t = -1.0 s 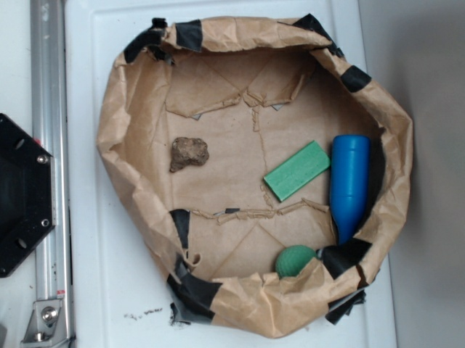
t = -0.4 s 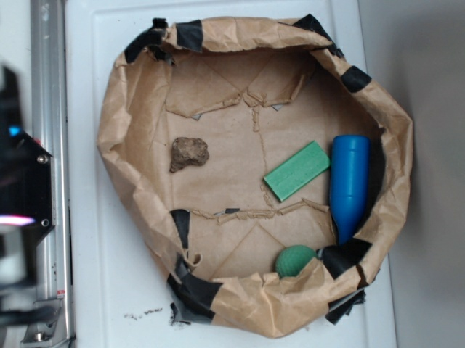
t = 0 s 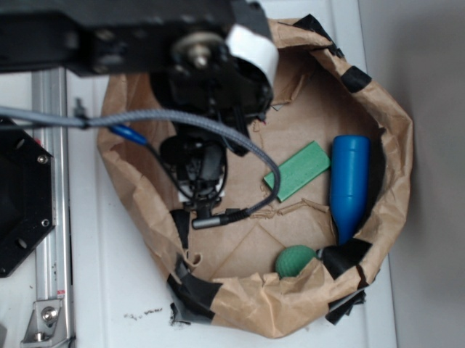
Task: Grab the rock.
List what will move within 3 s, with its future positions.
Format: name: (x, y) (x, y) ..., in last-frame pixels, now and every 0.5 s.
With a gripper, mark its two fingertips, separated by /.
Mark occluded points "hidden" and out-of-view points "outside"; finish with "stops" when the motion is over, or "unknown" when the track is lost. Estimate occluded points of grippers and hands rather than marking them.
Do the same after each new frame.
robot's right gripper: (184, 102)/(197, 181) (181, 122)/(192, 188) (184, 118)/(196, 186) (186, 117)/(197, 185) (181, 112)/(183, 172) (174, 129)/(176, 171) (172, 143)/(173, 186)

